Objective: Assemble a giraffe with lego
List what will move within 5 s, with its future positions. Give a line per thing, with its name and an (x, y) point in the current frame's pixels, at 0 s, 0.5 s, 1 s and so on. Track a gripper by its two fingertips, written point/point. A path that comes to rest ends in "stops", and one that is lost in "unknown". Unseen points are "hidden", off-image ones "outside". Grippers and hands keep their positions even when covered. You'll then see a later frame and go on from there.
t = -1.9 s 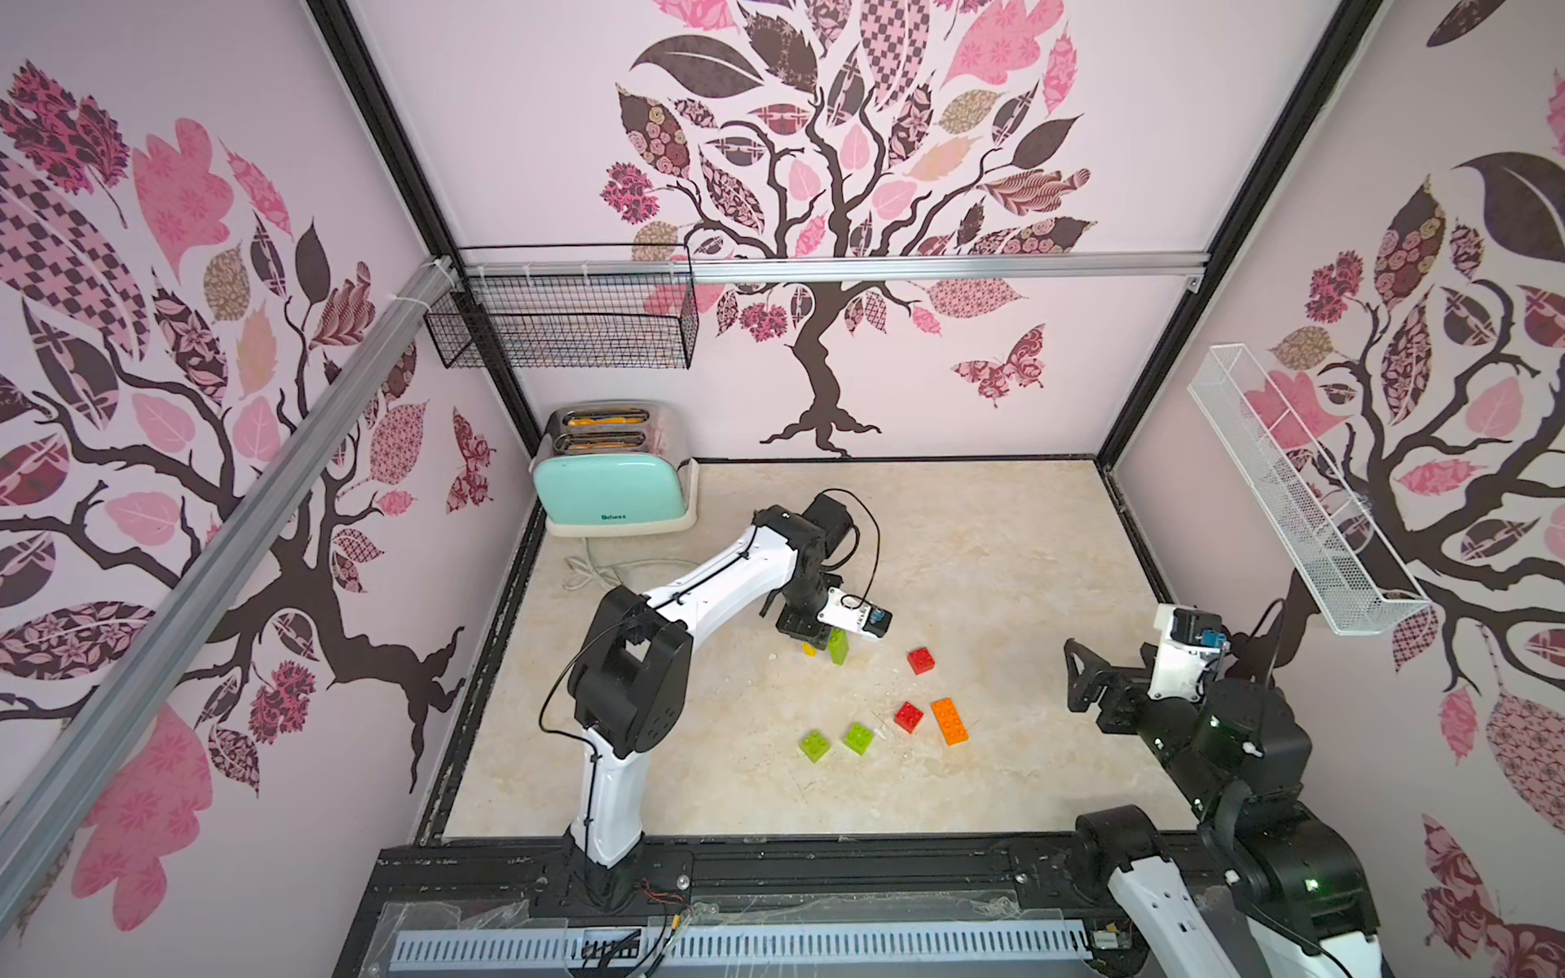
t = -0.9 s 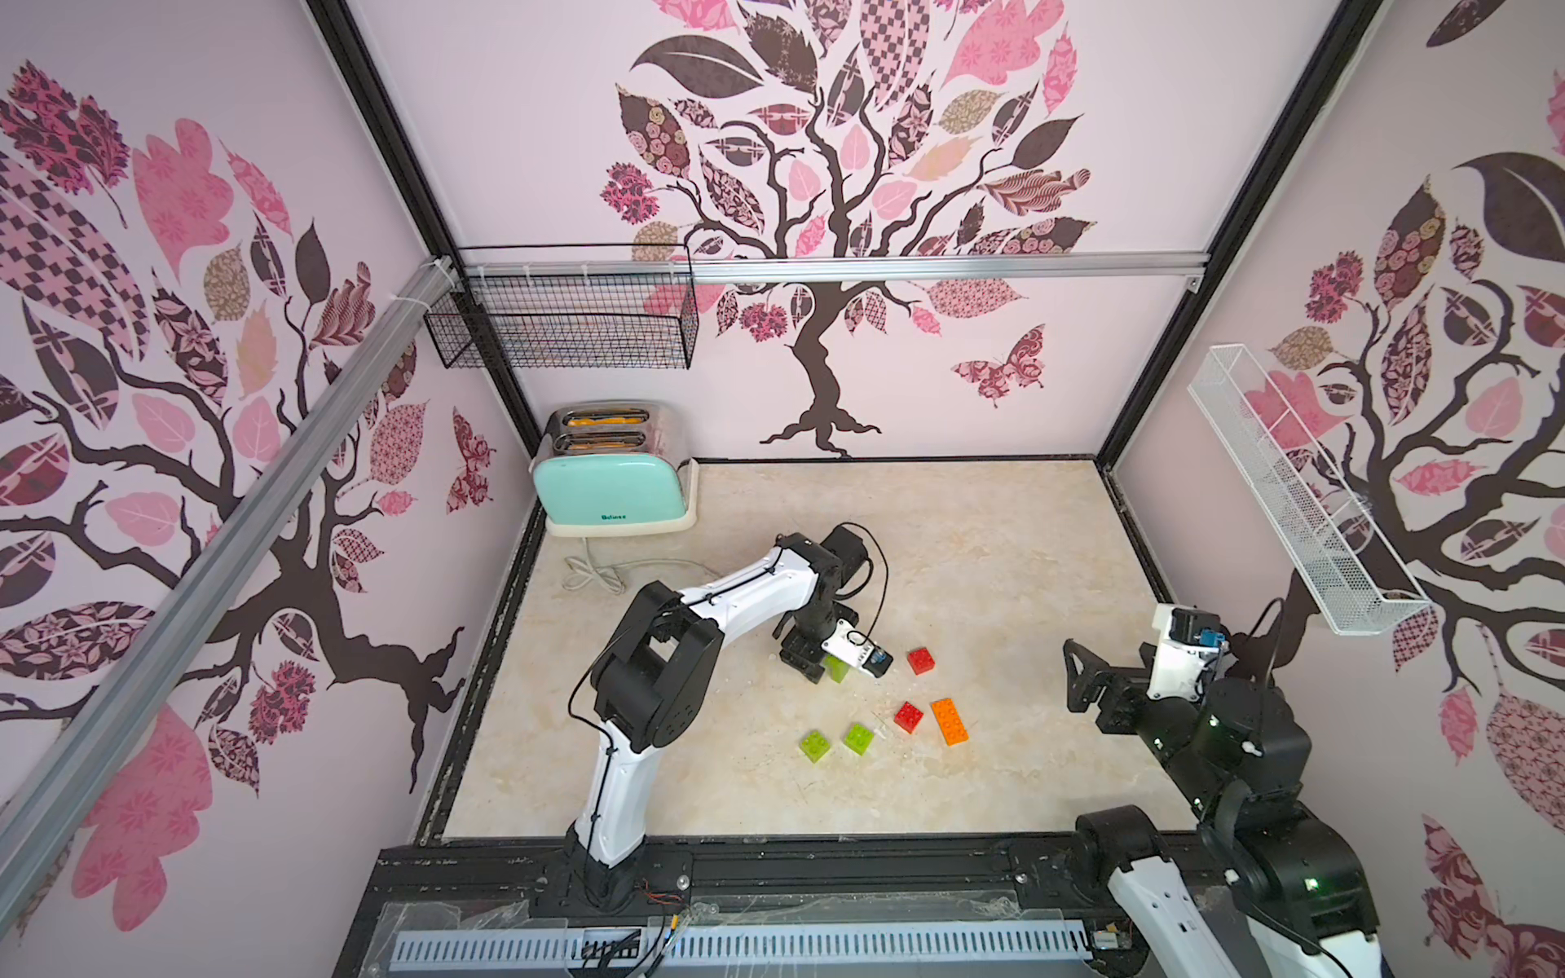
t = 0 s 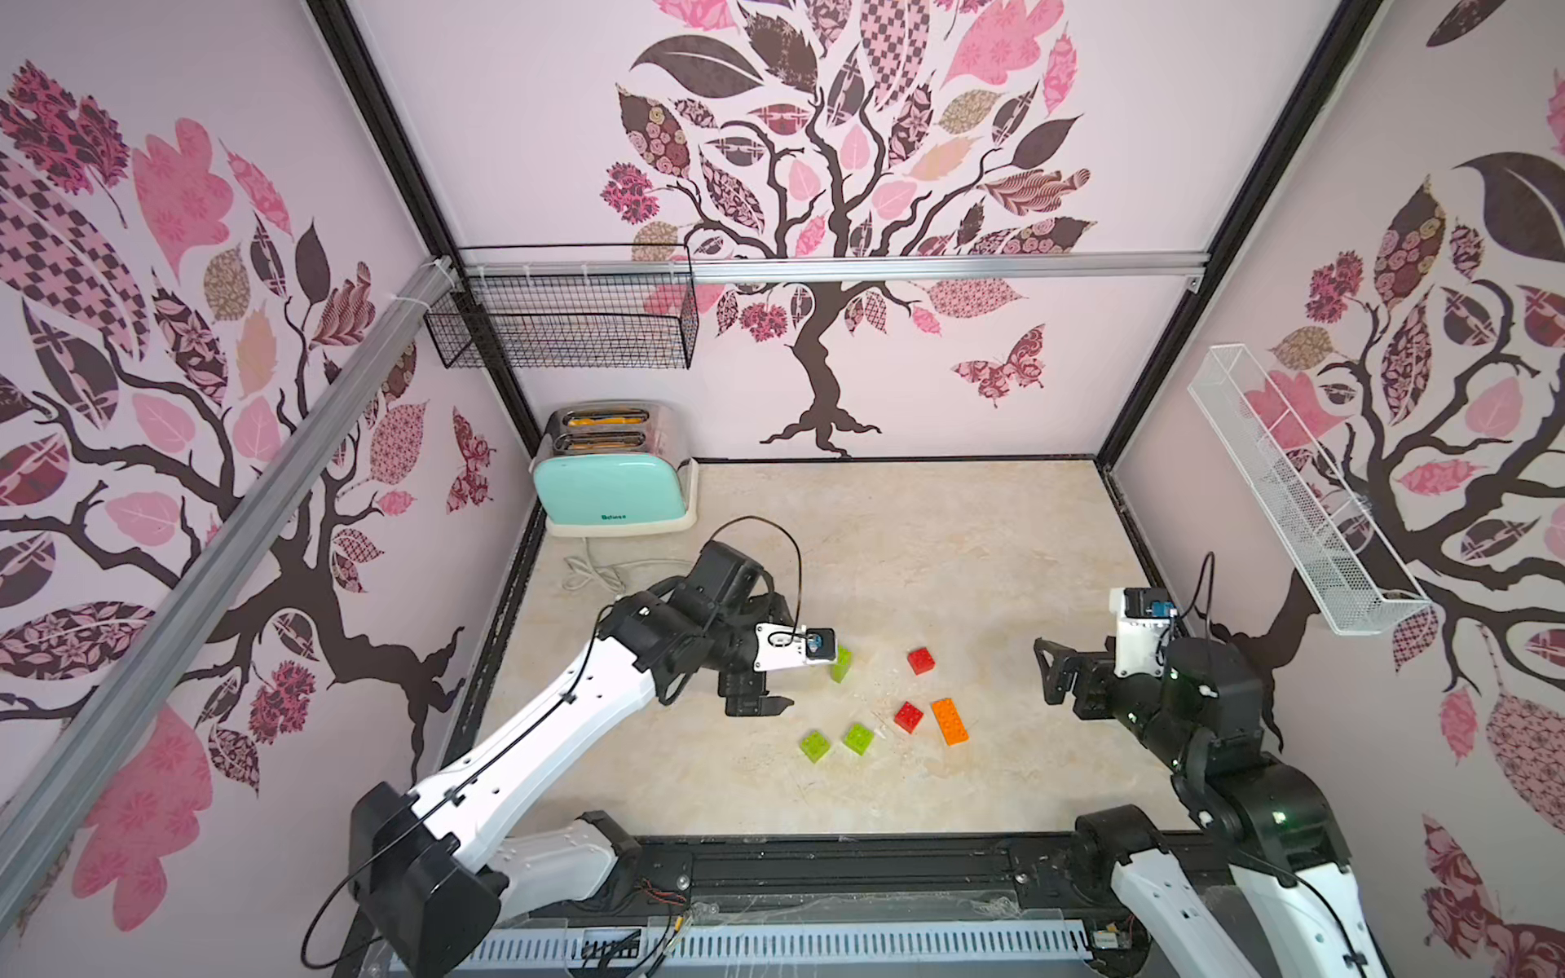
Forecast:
robot's left gripper: (791, 628)/(789, 701) (727, 639)/(764, 690) stops
robot's right gripper: (1035, 643)/(1102, 641) (989, 630)/(1044, 628) (926, 649)/(973, 643) (910, 659)/(944, 653) (909, 660)/(932, 655) (914, 663)/(930, 659) (897, 644)/(912, 639) (845, 634)/(858, 623) (829, 649)/(841, 637) stops

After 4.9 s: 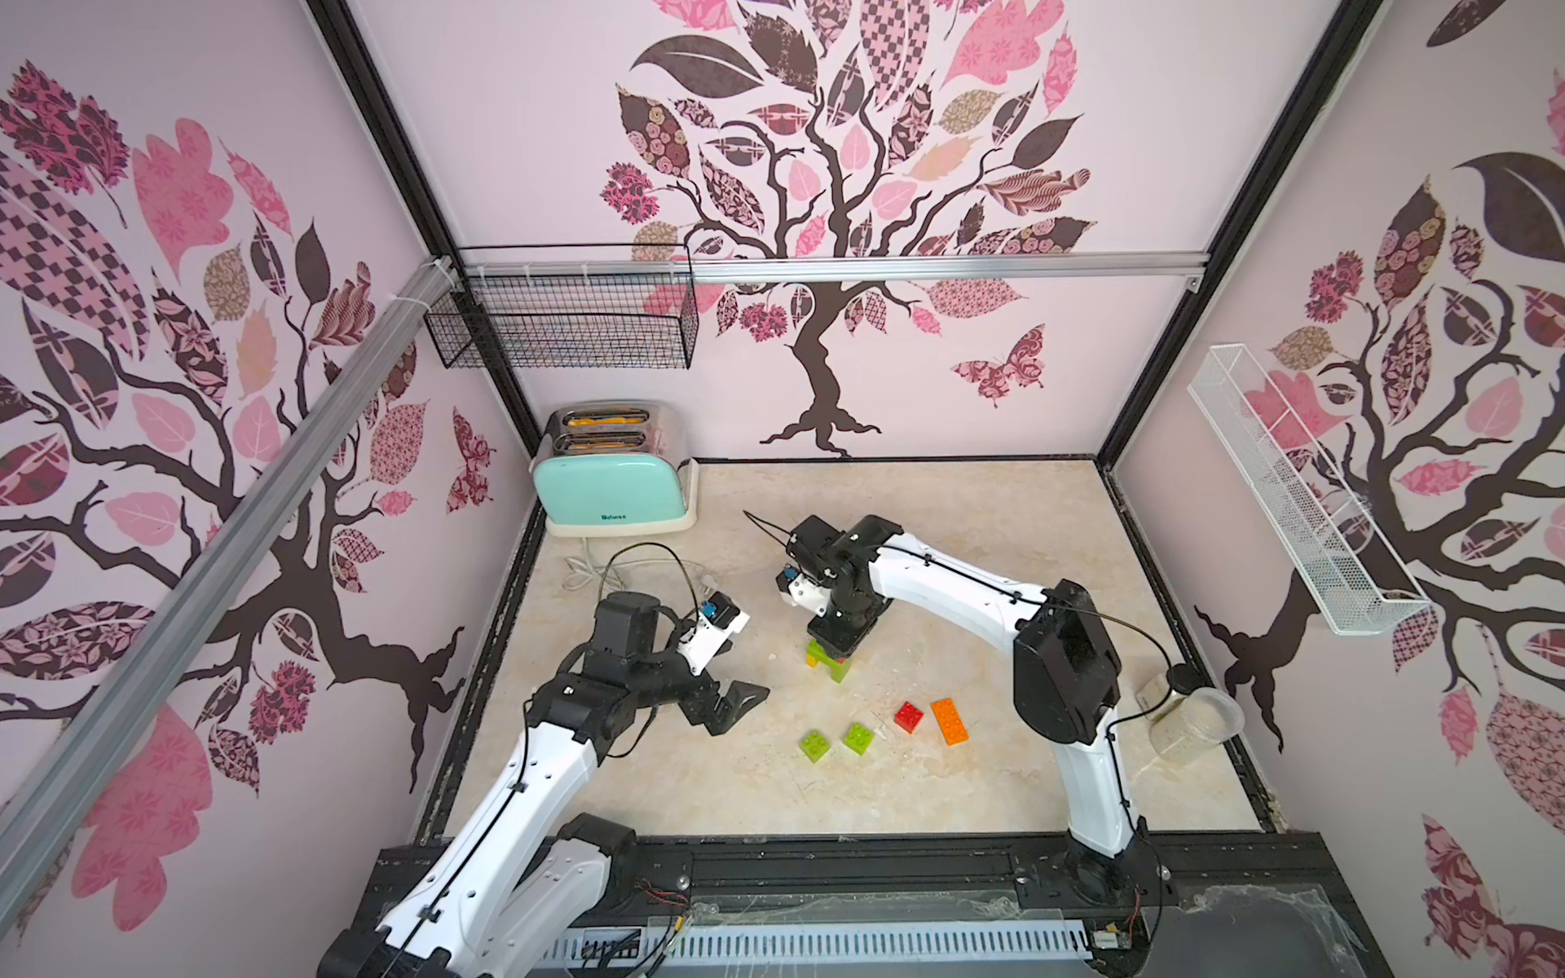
robot's right gripper: (832, 655)/(842, 642) (830, 656)/(841, 643) (835, 657)/(845, 644) (834, 656)/(845, 644) (837, 657)/(848, 645) (838, 658)/(850, 646) (838, 660)/(851, 648) (837, 658)/(850, 647) (836, 662)/(858, 643) (867, 700)/(902, 672) (884, 722)/(916, 698)

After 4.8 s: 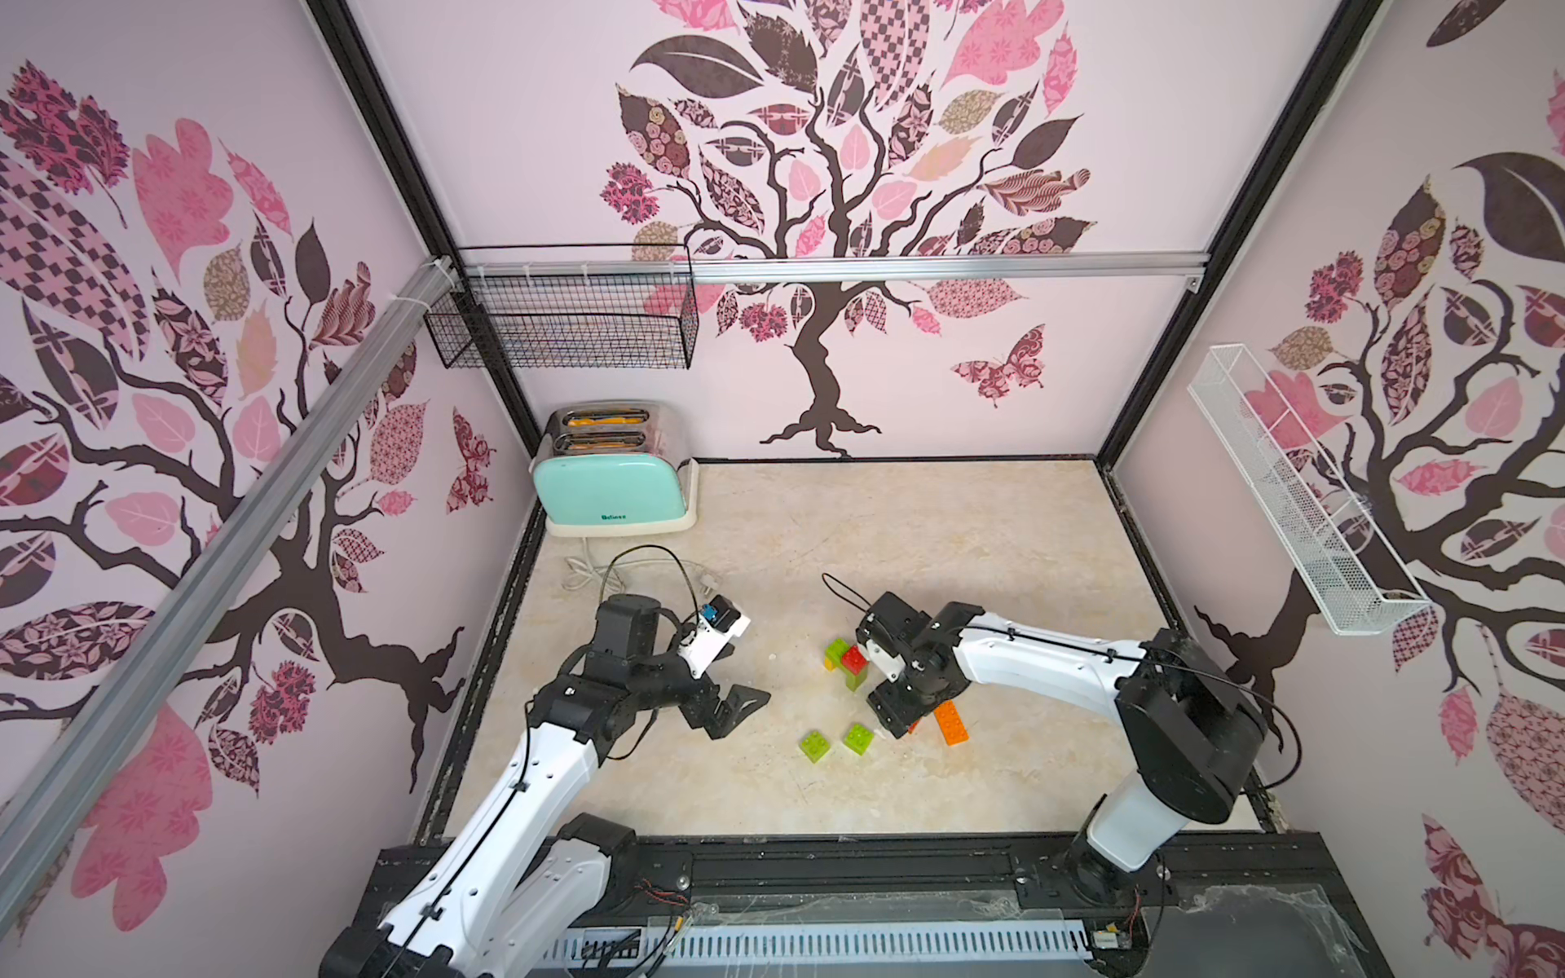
robot's right gripper: (885, 723)/(920, 696) (893, 725)/(917, 709) (901, 726)/(922, 714) (902, 729)/(921, 717) (898, 714)/(913, 705) (882, 678)/(899, 671) (860, 661)/(878, 656) (849, 663)/(865, 655) stops

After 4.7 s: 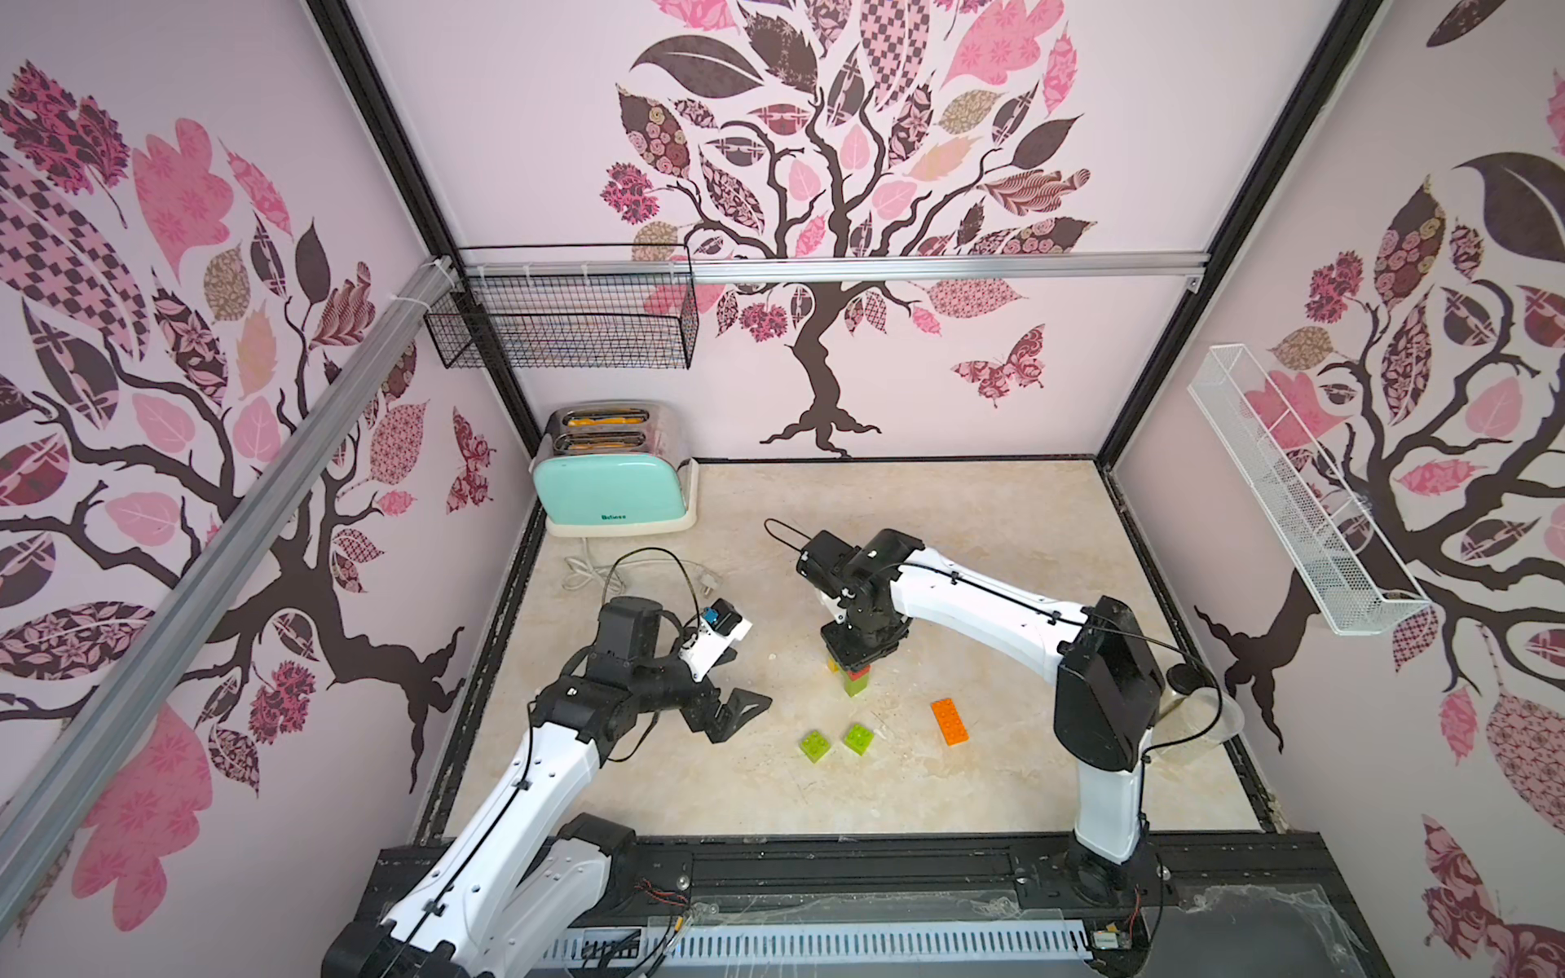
robot's right gripper: (849, 667)/(865, 658) (850, 667)/(866, 659) (850, 667)/(866, 659) (851, 668)/(868, 660) (851, 666)/(868, 658) (855, 664)/(872, 656) (856, 668)/(872, 661) (859, 677)/(895, 659) (850, 730)/(885, 710) (841, 740)/(866, 721) (848, 744)/(868, 729)

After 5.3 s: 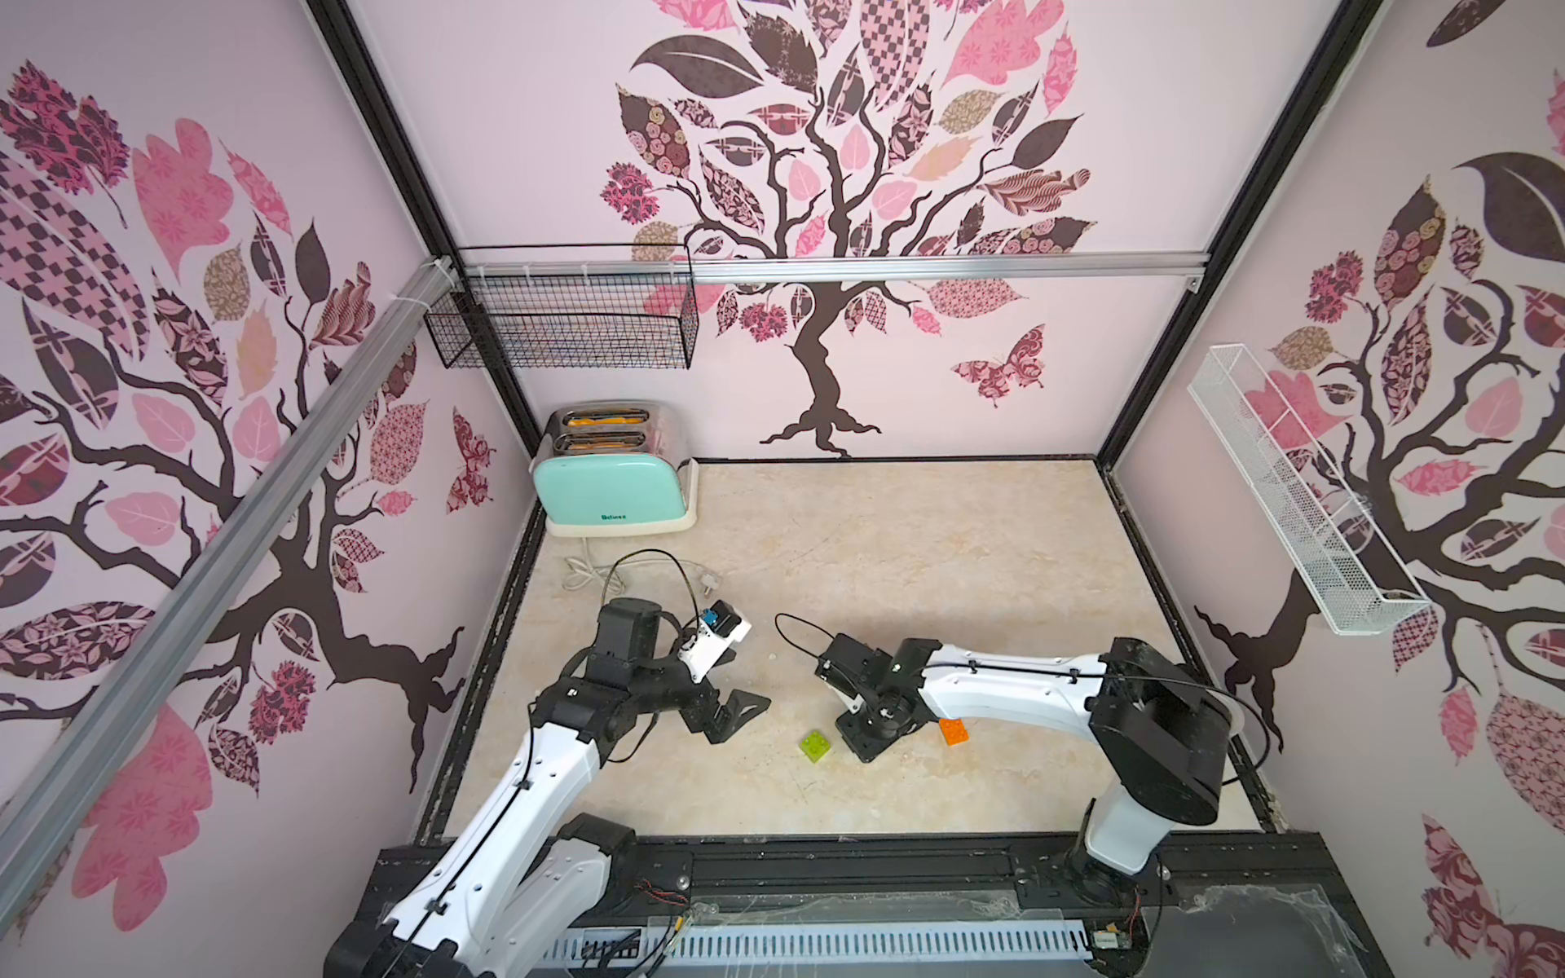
robot's right gripper: (854, 747)/(871, 733) (870, 745)/(885, 734) (859, 687)/(877, 676) (861, 658)/(878, 650) (853, 655)/(870, 647) (856, 655)/(873, 648) (855, 654)/(872, 646) (856, 656)/(873, 648) (860, 657)/(877, 650) (857, 660)/(875, 655) (854, 669)/(878, 657)

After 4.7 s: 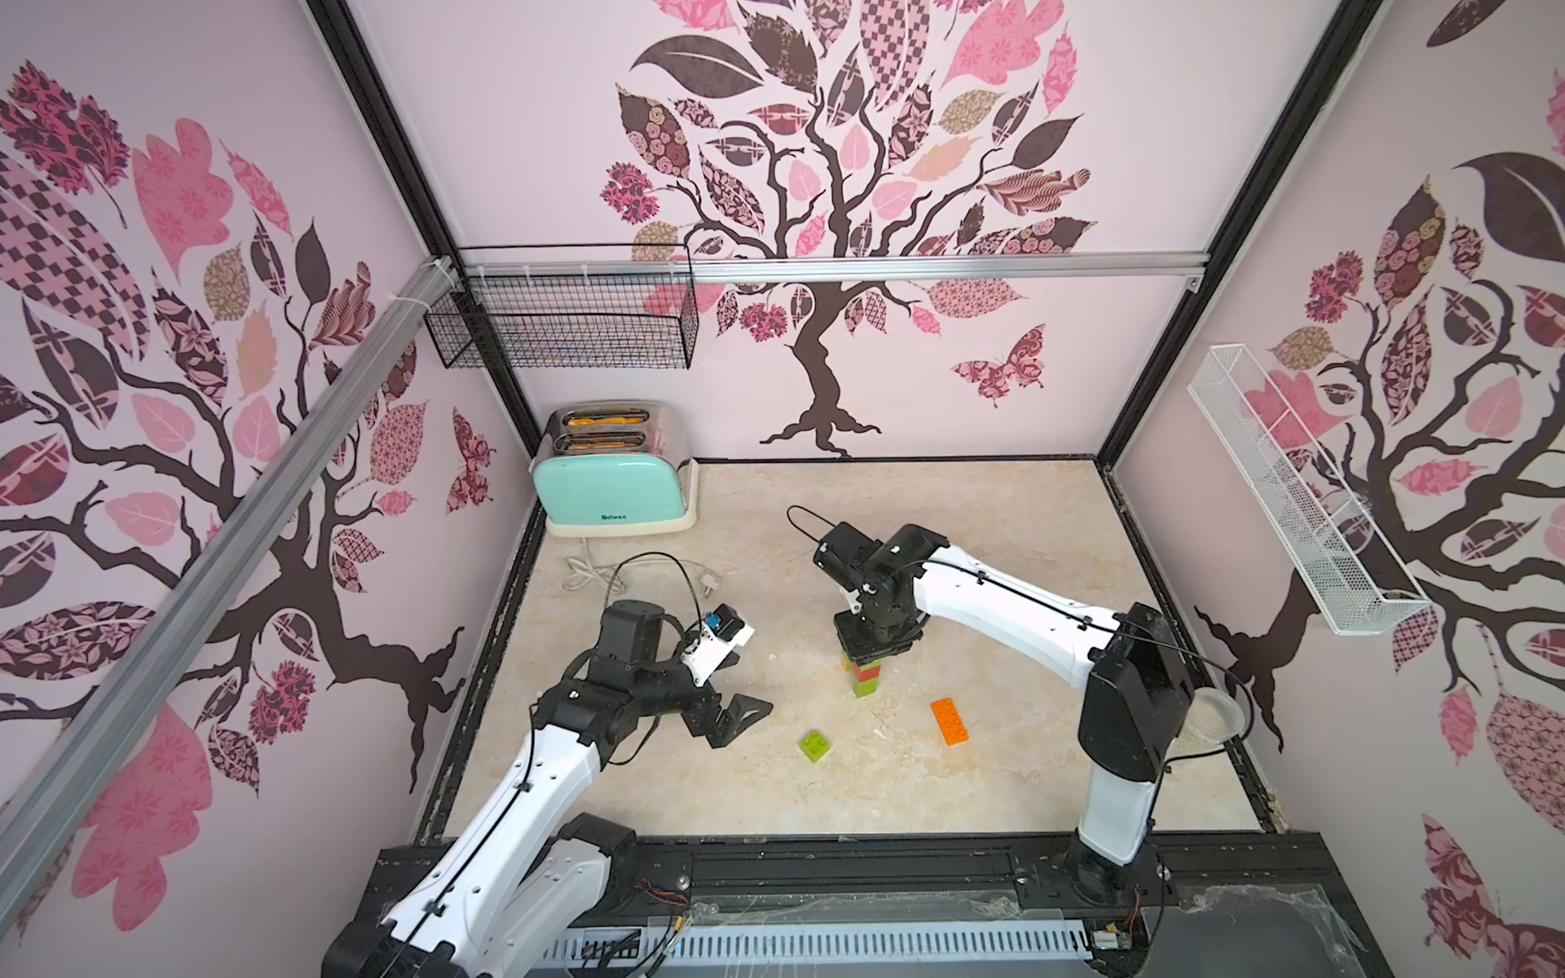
long orange brick: (949, 721) (949, 721) (949, 721) hidden hidden hidden hidden hidden (922, 667) (902, 658) (884, 657)
robot's left gripper: (738, 660)/(770, 709) (738, 660)/(770, 709) (736, 659)/(769, 708) (737, 659)/(769, 708) (738, 661)/(770, 710) (738, 663)/(771, 710) (738, 661)/(770, 708) (735, 659)/(771, 701) (751, 612)/(790, 633) (791, 604)/(817, 599) (828, 626)/(846, 618)
robot's right gripper: (855, 660)/(876, 653) (854, 667)/(878, 652) (853, 660)/(872, 643) (881, 668)/(922, 640) (930, 725)/(977, 711) (930, 736)/(969, 728) (929, 735)/(956, 733) (934, 735)/(952, 734) (920, 697)/(937, 691) (904, 675)/(920, 665) (884, 675)/(898, 665)

